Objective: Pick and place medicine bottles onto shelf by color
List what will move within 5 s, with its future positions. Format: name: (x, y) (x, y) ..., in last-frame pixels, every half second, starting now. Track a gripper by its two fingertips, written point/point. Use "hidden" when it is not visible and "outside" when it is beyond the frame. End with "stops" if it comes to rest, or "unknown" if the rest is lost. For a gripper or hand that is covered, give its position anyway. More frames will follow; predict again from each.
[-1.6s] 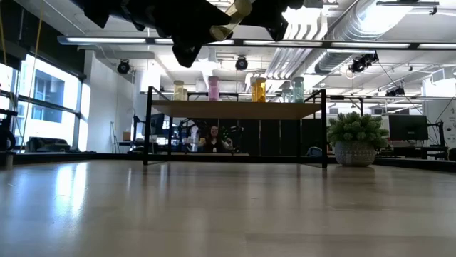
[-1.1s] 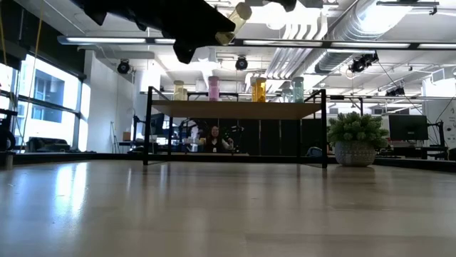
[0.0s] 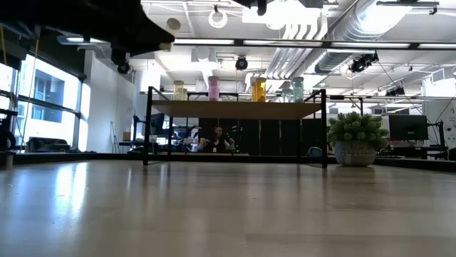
pale yellow medicine bottle: (169, 34) (166, 35) (163, 36) (164, 41) (165, 46) (167, 43) (172, 35) (172, 41) (172, 41) (172, 41) (175, 46)
robot's left gripper: (173, 44)/(176, 40) (166, 46)/(168, 43) (166, 45)/(169, 42) (167, 53)/(170, 51) (168, 54)/(171, 52) (168, 52)/(171, 50) (174, 43)/(177, 41) (173, 51)/(176, 49) (173, 51)/(176, 49) (173, 51)/(176, 49) (168, 61)/(175, 59)
robot's right gripper: outside outside/(192, 6) (175, 1)/(182, 11) outside/(184, 9) (166, 17)/(173, 26) (166, 28)/(172, 37) (164, 21)/(170, 31) (164, 23)/(170, 33) (165, 26)/(169, 32) stops

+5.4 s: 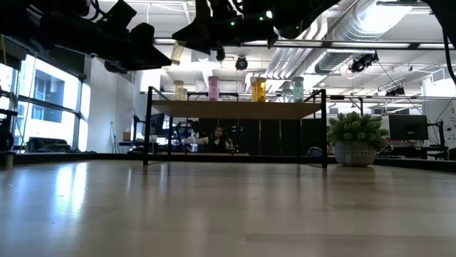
pale yellow medicine bottle: (179, 50) (178, 61) (176, 71) (175, 82) (175, 88) stops
robot's left gripper: (163, 66)/(172, 64) (150, 58)/(160, 56) (143, 50)/(152, 46) (143, 50)/(152, 46) (143, 50)/(152, 46) (143, 50)/(152, 46) (143, 50)/(152, 46) (143, 50)/(152, 46) (144, 51)/(152, 47) (150, 46)/(151, 37) (135, 52)/(128, 38)
robot's right gripper: (173, 37)/(177, 42) (177, 41)/(181, 45) (165, 56)/(169, 59) (168, 70)/(173, 73) (167, 76)/(172, 78) (167, 77)/(172, 79) (167, 77)/(172, 79) (166, 75)/(172, 77) (165, 67)/(171, 70) (167, 35)/(173, 40) (198, 6)/(199, 11)

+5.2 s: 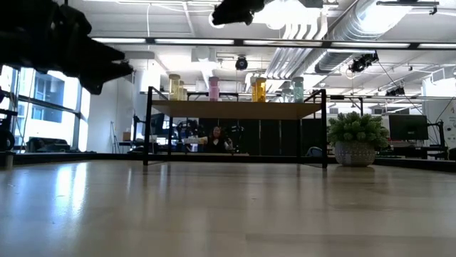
robot's right gripper: (213, 17)/(213, 23) (240, 25)/(238, 31) (281, 20)/(285, 24) (297, 49)/(304, 48) (308, 75)/(314, 75) (304, 96)/(311, 97) (303, 96)/(310, 98) (301, 96)/(308, 98) (299, 95)/(306, 98) (297, 94)/(304, 98) (301, 95)/(308, 97)

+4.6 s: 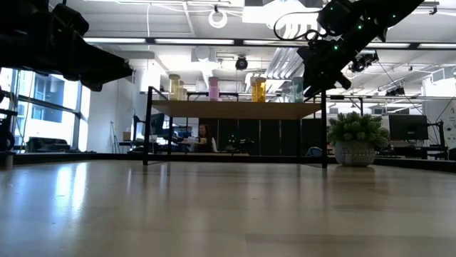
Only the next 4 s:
robot's right gripper: (297, 94)/(304, 98) (299, 91)/(307, 93) (305, 64)/(311, 66) (333, 37)/(333, 45) (351, 71)/(347, 79) (348, 80)/(346, 87) stops

